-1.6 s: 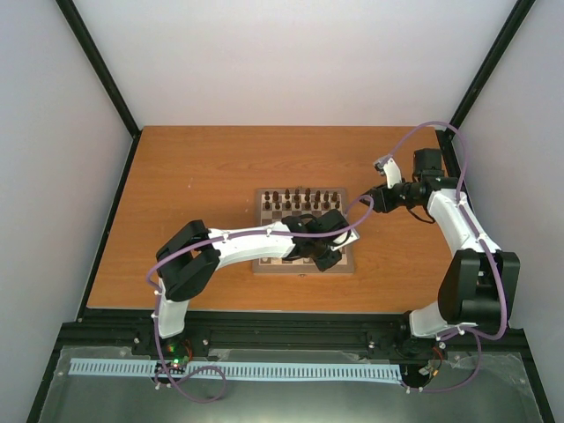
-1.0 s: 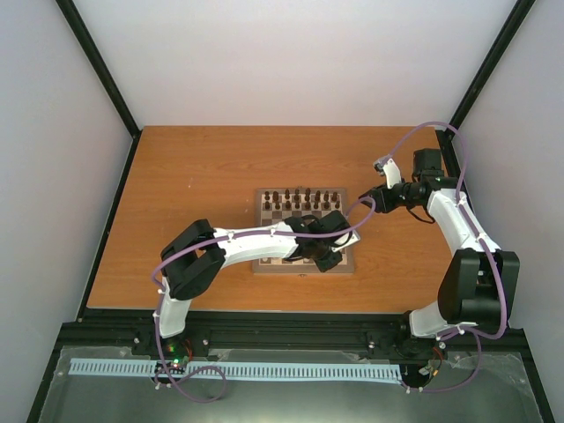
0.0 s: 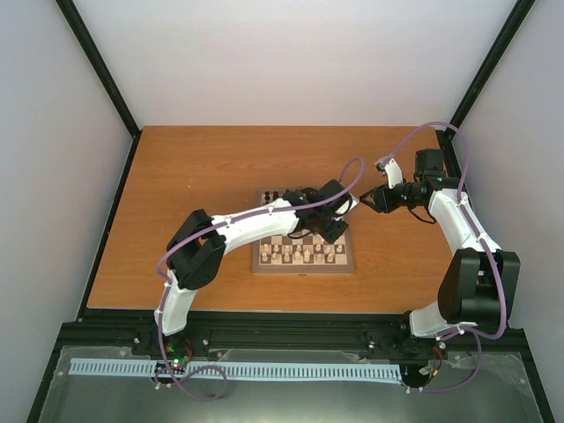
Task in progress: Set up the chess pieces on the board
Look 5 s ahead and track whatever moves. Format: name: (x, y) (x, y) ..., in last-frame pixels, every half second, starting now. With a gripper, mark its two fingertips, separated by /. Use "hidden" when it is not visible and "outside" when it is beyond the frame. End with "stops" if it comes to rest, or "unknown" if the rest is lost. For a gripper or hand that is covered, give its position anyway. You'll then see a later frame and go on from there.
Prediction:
white pawn: hidden hidden hidden hidden hidden (344, 215) (346, 216) (347, 216) (347, 224) (340, 246) (338, 249)
robot's left gripper: (331, 224)/(343, 234) (329, 228)/(339, 237) (330, 229)/(337, 234) (331, 231)/(335, 234) (334, 217)/(339, 221) (339, 216)/(343, 220) (340, 215)/(344, 219) (332, 210)/(344, 221) (303, 193)/(325, 205) (246, 193)/(273, 200) (244, 191)/(271, 197)
robot's right gripper: (361, 199)/(370, 195) (363, 199)/(372, 195) (363, 201)/(372, 197) (363, 201)/(371, 197) (358, 197)/(366, 195) (345, 209)/(349, 209) (342, 211)/(343, 212) (342, 213)/(343, 213) (348, 223)/(350, 221) (341, 253)/(342, 250) (338, 254)/(339, 251)

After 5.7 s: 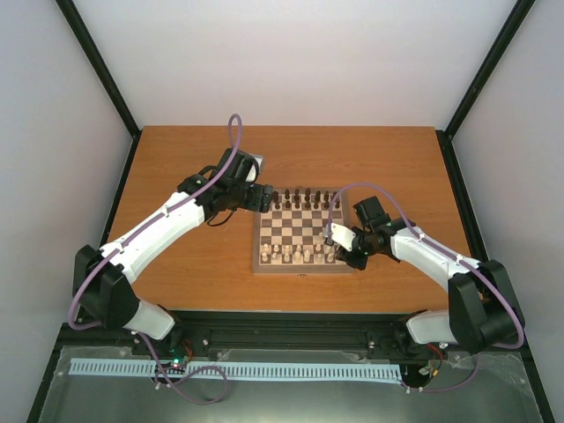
robot's left gripper: (245, 191)/(272, 197) (245, 191)/(272, 198) (244, 189)/(271, 196) (244, 189)/(271, 196) (244, 189)/(271, 196) (245, 190)/(272, 196) (246, 190)/(273, 197) (265, 202)/(288, 203) (286, 214)/(302, 209) (283, 213)/(300, 210) (277, 215)/(295, 213)
robot's right gripper: (337, 258)/(339, 253) (335, 258)/(337, 249) (324, 237)/(328, 230) (324, 240)/(328, 234) (321, 241)/(326, 234) (324, 237)/(328, 231) (324, 235)/(326, 232) (321, 228)/(323, 225) (322, 228)/(326, 223) (327, 238)/(331, 231) (329, 238)/(331, 235)

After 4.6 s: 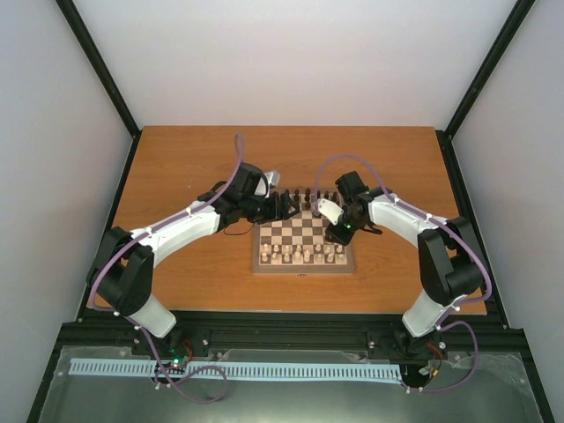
white pawn: (328, 239) hidden hidden hidden hidden hidden (318, 249) stops
robot's left gripper: (282, 213)/(299, 210) (270, 209)/(289, 209) (226, 200)/(251, 206) (216, 203)/(242, 209) (216, 202)/(241, 209) (216, 203)/(241, 209) (216, 203)/(241, 209) (216, 202)/(243, 209) (208, 195)/(243, 203) (188, 189)/(226, 193) (190, 187)/(228, 192)
robot's right gripper: (328, 240)/(332, 233) (329, 237)/(331, 235) (320, 219)/(321, 217) (303, 238)/(303, 236) (306, 246)/(307, 244) (307, 249)/(308, 247) (305, 250)/(308, 244) (315, 225)/(320, 217) (367, 201)/(397, 186) (381, 185)/(418, 179) (382, 183)/(419, 178)

